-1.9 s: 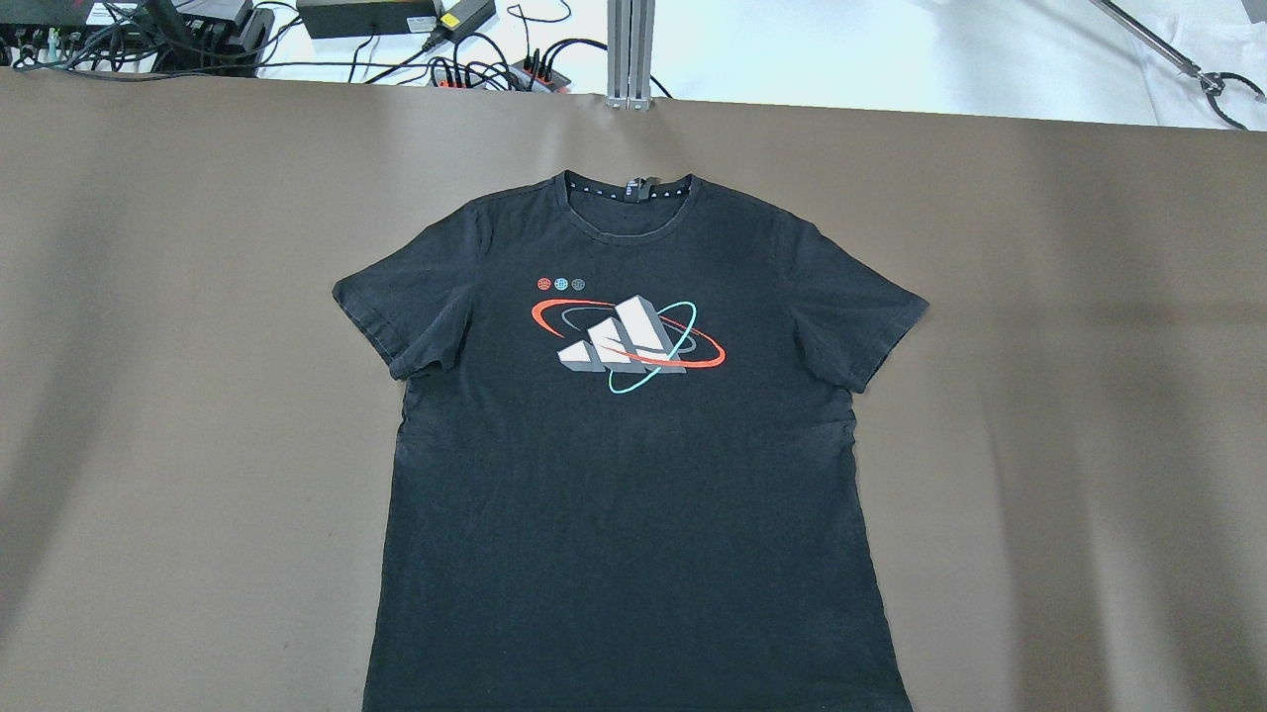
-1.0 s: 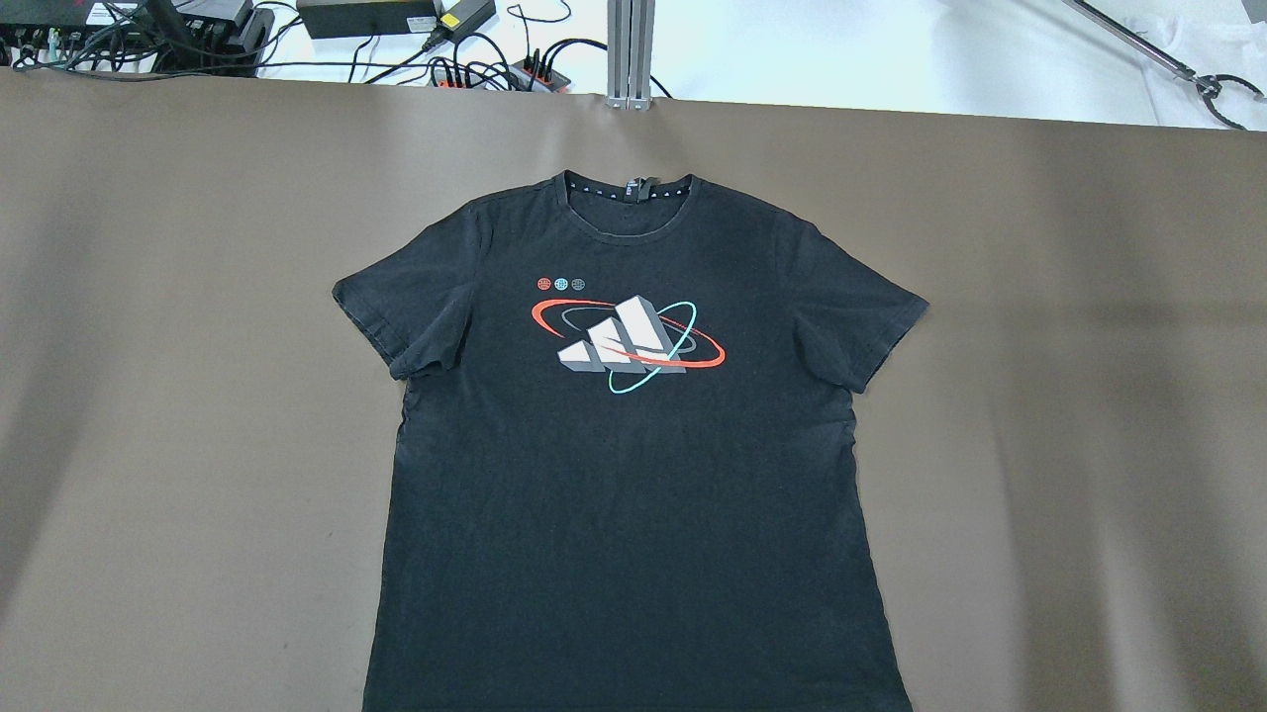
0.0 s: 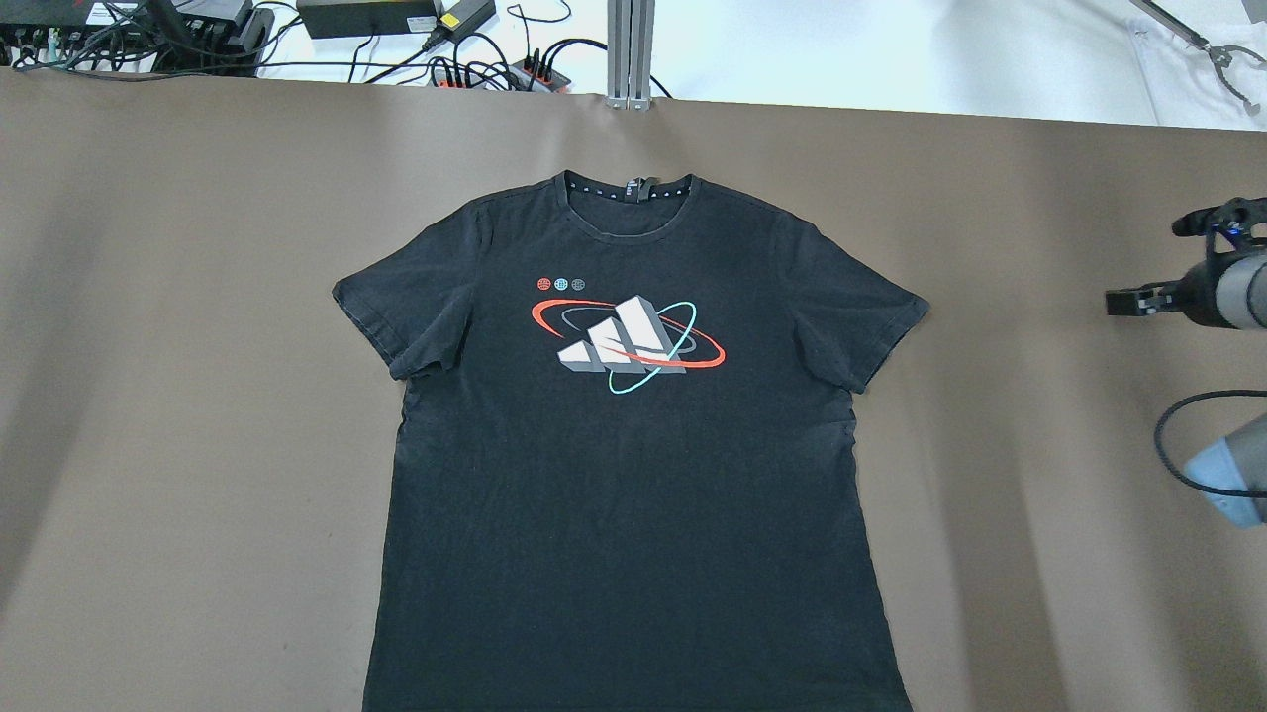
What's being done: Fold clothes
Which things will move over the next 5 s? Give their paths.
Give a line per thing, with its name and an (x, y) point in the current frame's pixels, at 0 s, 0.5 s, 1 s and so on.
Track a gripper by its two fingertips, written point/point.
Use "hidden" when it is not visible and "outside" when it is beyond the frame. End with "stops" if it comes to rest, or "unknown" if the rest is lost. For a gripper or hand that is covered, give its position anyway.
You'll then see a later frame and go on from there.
robot's right gripper: (1110, 298)/(1179, 286) (949, 308)/(1009, 310) (914, 309)/(953, 316) (907, 305)/(933, 311) (904, 298)/(914, 300) (893, 298)/(895, 298) (859, 312)/(860, 312) (776, 317)/(777, 317) (748, 305)/(749, 305) (735, 297)/(737, 297) (710, 287)/(761, 299)

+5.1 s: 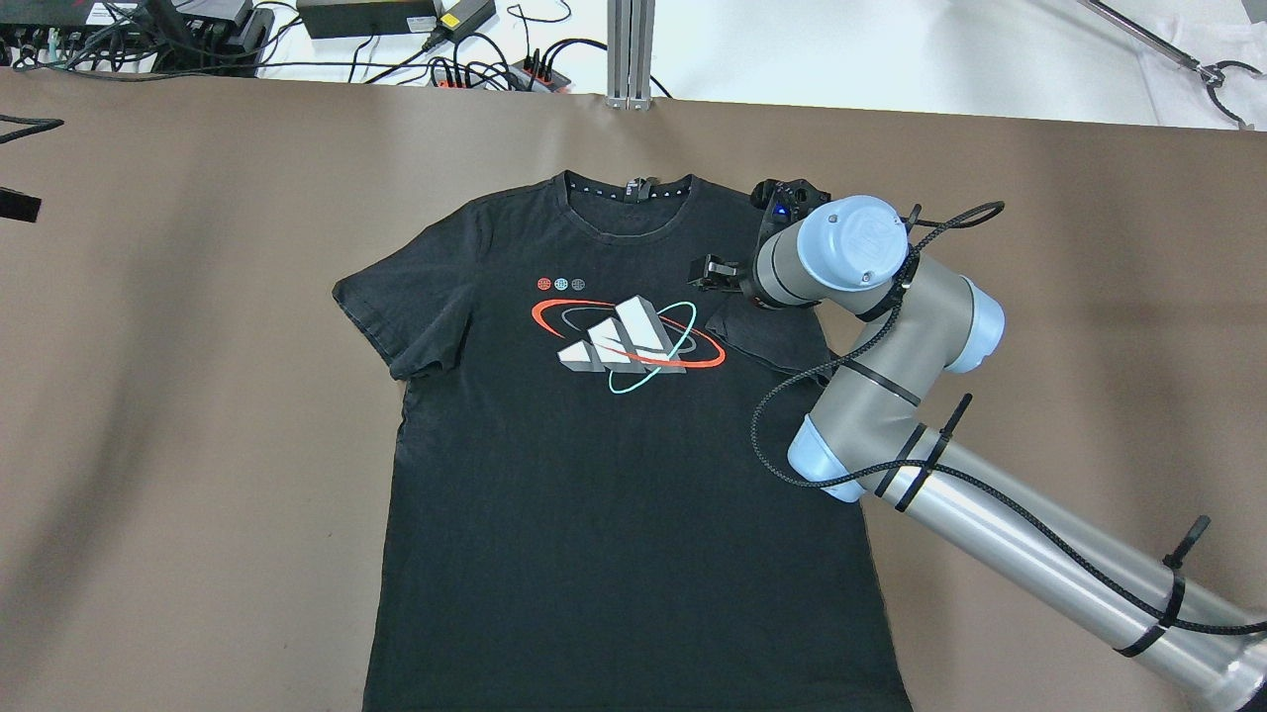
robot's left gripper: outside/(33, 205) (179, 233)/(245, 240) (289, 293)/(337, 298) (321, 291)/(358, 294) (324, 293)/(354, 296) (327, 294)/(353, 296) (335, 295)/(347, 296) (366, 278)/(366, 278) (432, 286)/(433, 285) (494, 278)/(495, 278) (517, 275)/(518, 274)

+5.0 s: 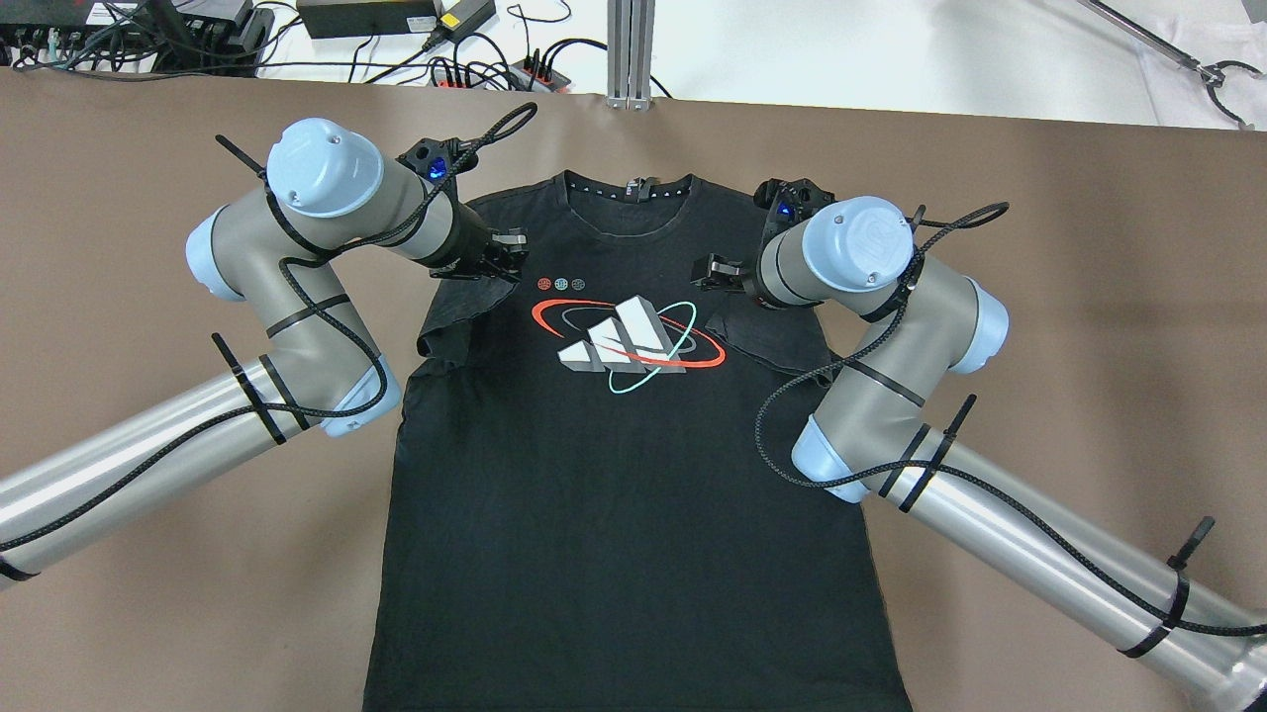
robot's left gripper: (518, 275)/(519, 275) (517, 289)/(518, 289) (517, 295)/(518, 294) (495, 298)/(532, 290) (474, 301)/(535, 286) (472, 344)/(533, 323) (462, 395)/(528, 369) (473, 416)/(539, 391) stops
robot's right gripper: (707, 284)/(768, 298) (707, 284)/(769, 298) (708, 285)/(769, 299) (708, 288)/(769, 301) (707, 287)/(768, 301) (701, 316)/(764, 342) (765, 485)/(832, 519) (858, 592)/(917, 633) (892, 639)/(942, 675) (886, 658)/(929, 690) (882, 678)/(922, 706)

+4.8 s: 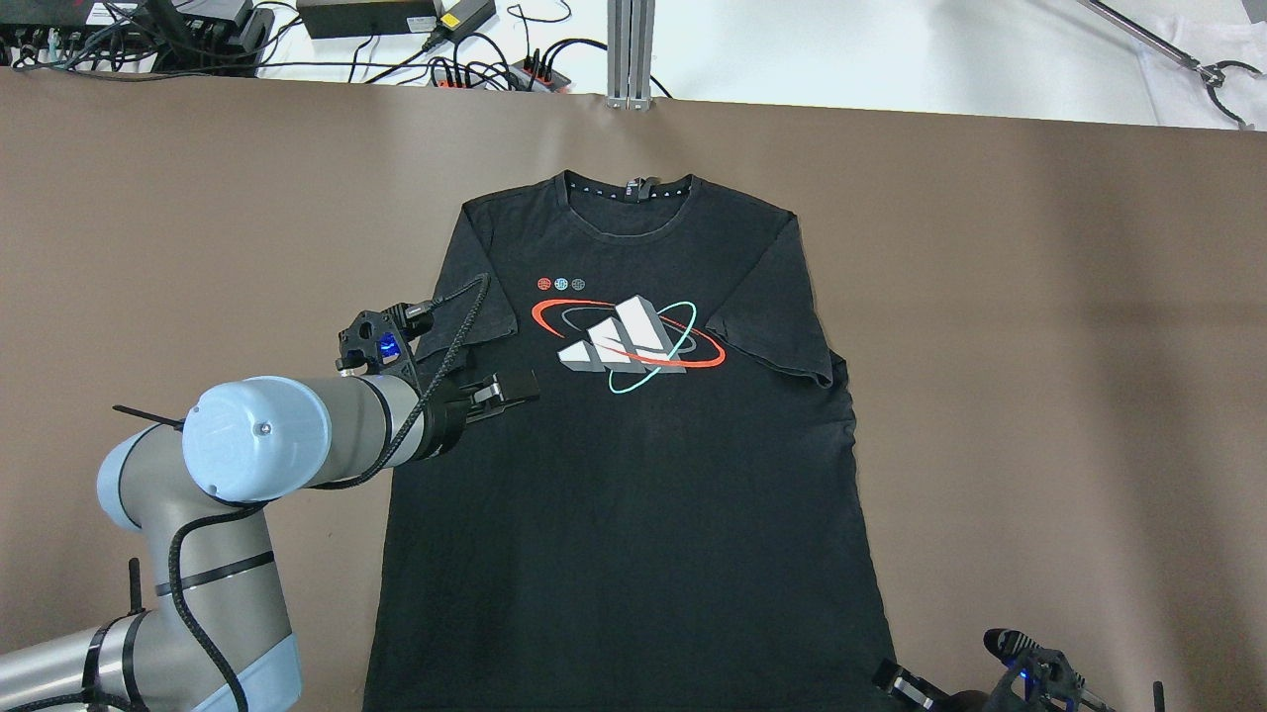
robot's left gripper: (468, 418)/(534, 391) (468, 418)/(533, 391) (469, 418)/(535, 390) (459, 423)/(525, 394) (391, 560)/(455, 525) (379, 693)/(441, 665) outside/(424, 695) outside/(418, 702) outside/(412, 708) outside outside
robot's right gripper: (882, 672)/(922, 702) (885, 680)/(921, 706) (891, 688)/(910, 702) (897, 695)/(898, 696) stops

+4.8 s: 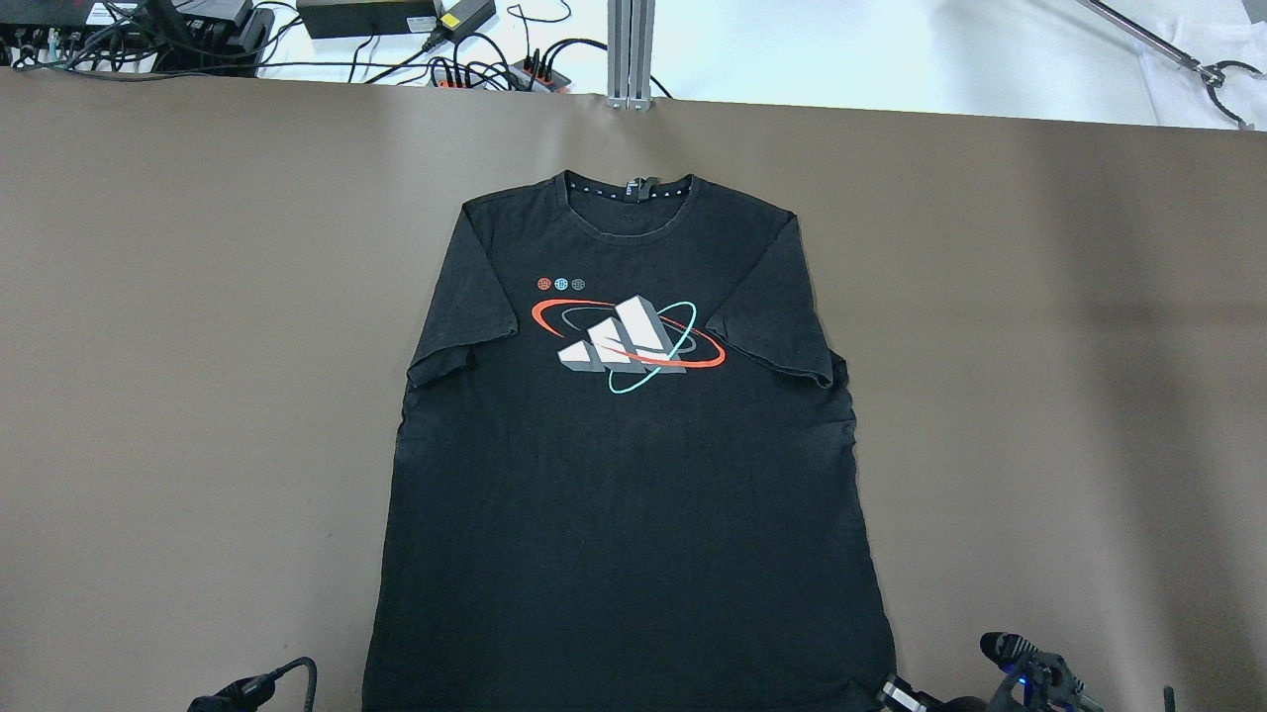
black printed T-shirt: (630, 459) (621, 463) (614, 463) (614, 416) (615, 374) (620, 355) (616, 340) (618, 328) (616, 323) stops
robot's left gripper: outside outside (348, 685)/(350, 683) (363, 555)/(365, 554) (356, 425)/(358, 423) (334, 374)/(337, 372) (346, 323)/(349, 322) (385, 278)/(387, 277) (412, 234)/(414, 232) (401, 228)/(411, 223) (379, 235)/(425, 210)
robot's right gripper: (887, 691)/(888, 692) (897, 694)/(898, 694) (895, 700)/(896, 701) (859, 559)/(860, 559) (871, 397)/(873, 398) (919, 329)/(921, 330) (896, 261)/(897, 261) (855, 211)/(856, 212) (832, 228)/(833, 228) (840, 231)/(852, 233) (782, 216)/(839, 239)

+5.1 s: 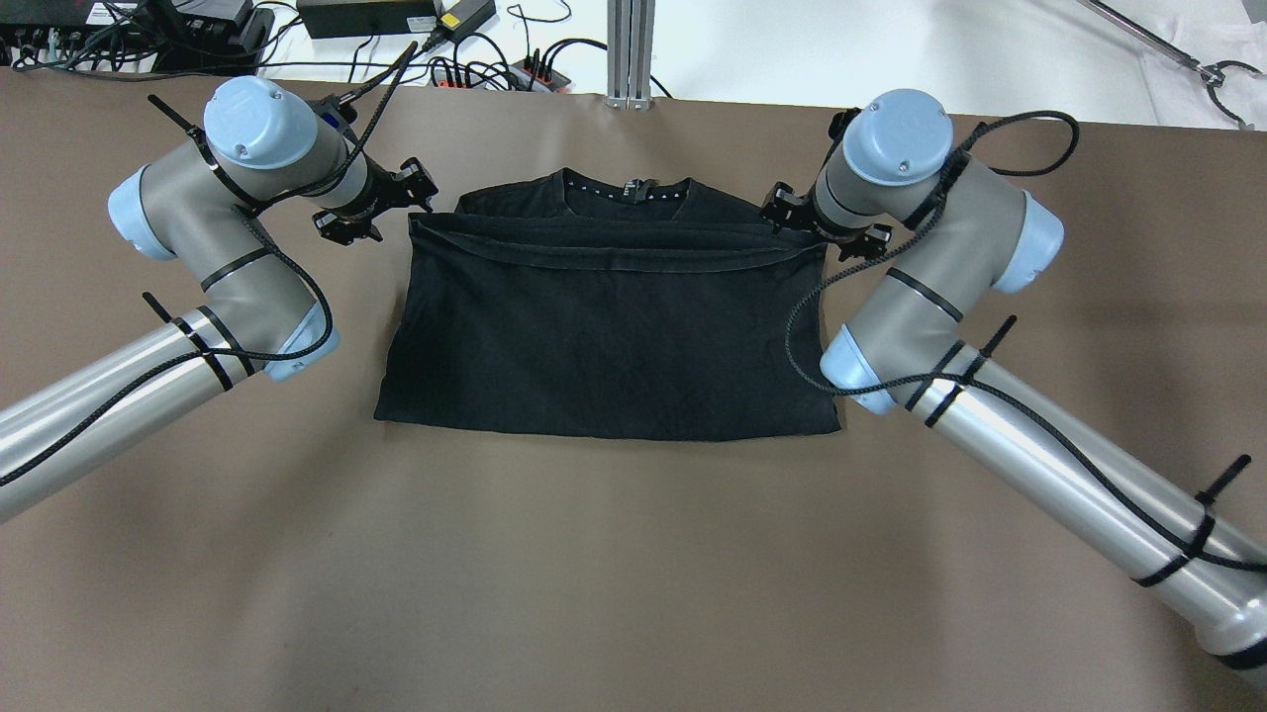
black printed T-shirt: (612, 314) (612, 314) (612, 314) (612, 314) (612, 314) (622, 330) (646, 365) (680, 455) (691, 489) stops
robot's left gripper: (381, 234)/(427, 208) (391, 228)/(437, 201) (394, 226)/(439, 198) (395, 224)/(440, 196) (396, 220)/(442, 192) (400, 214)/(446, 185) (402, 211)/(448, 182) (405, 211)/(451, 181) (416, 209)/(462, 178) (438, 222)/(485, 190) (463, 339)/(510, 307)
robot's right gripper: (780, 229)/(840, 254) (818, 334)/(880, 363) (813, 419)/(870, 452) (804, 414)/(859, 446) (810, 396)/(850, 421) (838, 444)/(839, 445) (851, 496)/(852, 497) (858, 648)/(859, 649) (819, 660)/(856, 691) (814, 607)/(863, 651) (785, 509)/(832, 550)

